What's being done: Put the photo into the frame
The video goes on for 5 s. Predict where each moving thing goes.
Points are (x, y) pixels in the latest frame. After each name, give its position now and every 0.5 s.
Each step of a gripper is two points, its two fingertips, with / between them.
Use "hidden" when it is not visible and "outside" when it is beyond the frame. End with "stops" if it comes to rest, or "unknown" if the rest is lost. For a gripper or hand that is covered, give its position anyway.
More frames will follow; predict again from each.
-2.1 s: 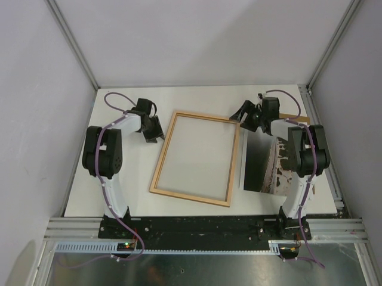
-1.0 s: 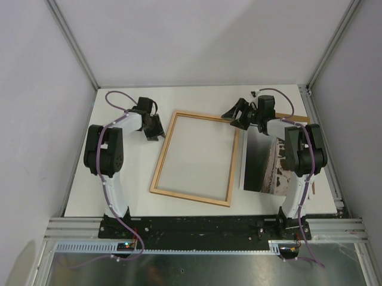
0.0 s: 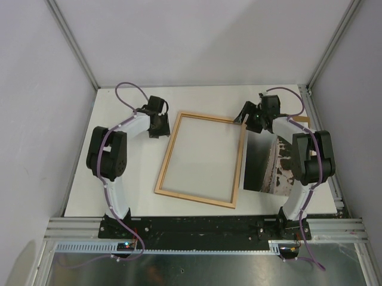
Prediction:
wooden picture frame: (204, 158) (204, 158) (203, 157) (201, 154) (200, 149) (200, 147) stops
clear glazing sheet: (204, 158) (204, 158) (203, 157) (201, 154) (200, 149) (200, 147) stops
robot's left gripper: (159, 137)/(168, 135) (168, 130)/(176, 130) (172, 132)/(177, 132) (174, 128)/(174, 128) (173, 120)/(173, 120) (173, 118)/(173, 118) stops
robot's right gripper: (235, 122)/(246, 128) (235, 123)/(246, 128) (235, 124)/(246, 130) (235, 123)/(246, 129) (247, 112)/(257, 120) (241, 102)/(248, 109) (244, 103)/(250, 110) (243, 104)/(246, 111) (242, 105)/(243, 109) stops

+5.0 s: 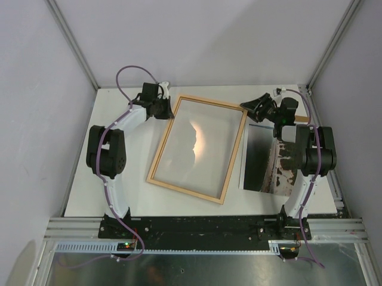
robot's left gripper: (172, 116)/(172, 116) (171, 118)/(171, 118) (171, 122)/(171, 122) (171, 123)/(171, 123) (172, 123)/(172, 123) (171, 123)/(171, 123) (170, 123)/(170, 123) (168, 123)/(168, 123) (171, 122)/(171, 122) (168, 122)/(168, 122) (163, 125)/(163, 125)
robot's right gripper: (241, 104)/(243, 110) (245, 112)/(250, 119) (243, 106)/(252, 112) (235, 110)/(244, 116) (233, 114)/(243, 120) (232, 115)/(241, 120) (230, 111)/(237, 117) (227, 108)/(233, 115) (219, 113)/(223, 120) (219, 122)/(225, 128) (214, 133)/(220, 137)

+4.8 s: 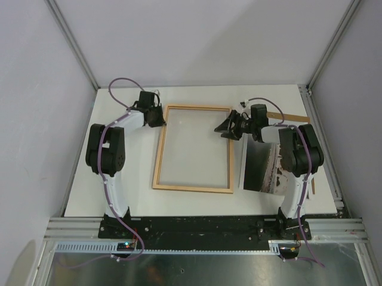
robot's left gripper: (164, 124)/(164, 124) (161, 125)/(161, 125) (157, 127)/(164, 125) (157, 128)/(160, 128) (158, 128)/(160, 128) (156, 128)/(157, 128) (155, 128)/(157, 128) (155, 128)/(157, 128) (161, 128)/(163, 127) (162, 129)/(163, 128) (156, 131)/(158, 130)
robot's right gripper: (215, 130)/(221, 135) (215, 137)/(219, 140) (217, 138)/(217, 138) (215, 133)/(215, 133) (216, 129)/(216, 129) (214, 131)/(216, 132) (211, 136)/(215, 138) (210, 138)/(210, 138) (212, 131)/(212, 131) (208, 134)/(208, 134) (209, 131)/(209, 131)

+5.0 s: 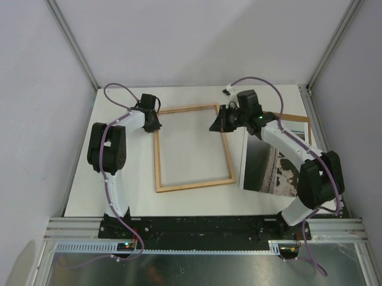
wooden picture frame: (191, 147) (190, 141) (190, 149) (192, 151) (192, 151) (191, 151) (190, 150) (190, 150) (191, 150) (192, 150) (193, 154)
clear glazing sheet: (192, 144) (195, 140) (196, 143) (196, 145) (193, 148) (191, 149) (190, 149) (190, 149) (191, 149) (192, 150) (192, 153)
robot's left gripper: (155, 131)/(156, 130) (152, 129)/(154, 128) (158, 129)/(160, 129) (155, 129)/(160, 127) (148, 137)/(152, 135) (152, 143)/(154, 142) (153, 143)/(154, 142) (154, 142)/(154, 142) (155, 142)/(155, 142) (155, 142)/(155, 142) (156, 149)/(156, 149)
robot's right gripper: (211, 129)/(211, 129) (221, 120)/(221, 120) (226, 111)/(226, 111) (222, 113)/(222, 113) (213, 122)/(213, 122) (208, 132)/(208, 132) stops

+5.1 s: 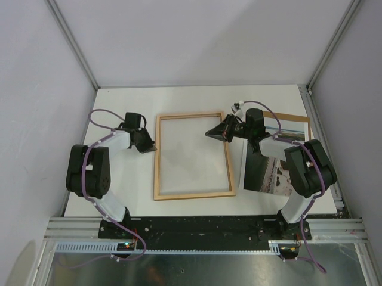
robot's right gripper: (206, 134)/(206, 134) (206, 134)/(206, 134) (206, 135)/(206, 135) (207, 137)/(207, 137) (208, 140)/(208, 140) stops

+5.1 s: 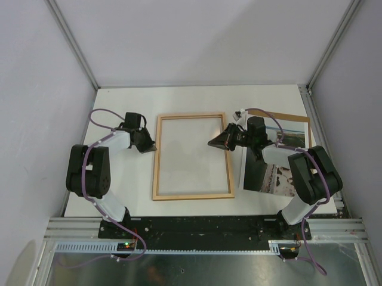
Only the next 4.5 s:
robot's left gripper: (156, 149)/(156, 149) (156, 149)/(156, 149) (156, 149)/(156, 149) (156, 149)/(156, 149) (153, 154)/(157, 152) (153, 162)/(155, 161) (154, 161)/(156, 160) (157, 157)/(159, 155) stops
robot's right gripper: (208, 143)/(208, 143) (208, 145)/(208, 145) (209, 148)/(209, 148) (210, 150)/(210, 150) (210, 152)/(210, 152) (210, 154)/(210, 154) (210, 153)/(210, 153) (212, 145)/(212, 145) stops

